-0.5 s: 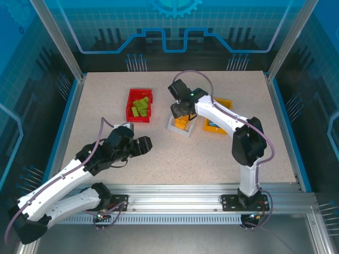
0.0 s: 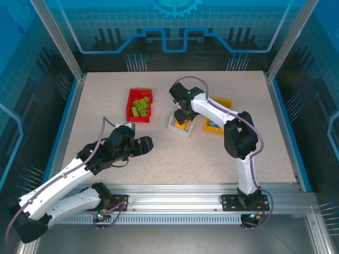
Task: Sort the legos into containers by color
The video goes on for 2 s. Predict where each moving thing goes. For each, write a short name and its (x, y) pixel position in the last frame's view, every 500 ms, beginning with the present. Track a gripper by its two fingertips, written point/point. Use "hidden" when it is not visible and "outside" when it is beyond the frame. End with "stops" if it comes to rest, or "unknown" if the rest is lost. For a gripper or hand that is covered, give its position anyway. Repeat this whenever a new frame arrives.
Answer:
robot's left gripper: (137, 146)/(150, 143) (132, 145)/(150, 140) (105, 129)/(126, 125) (104, 127)/(123, 125) (106, 122)/(124, 120)
robot's right gripper: (183, 120)/(193, 113) (182, 114)/(198, 105) (224, 117)/(246, 117) (232, 130)/(251, 132) (223, 121)/(241, 120)

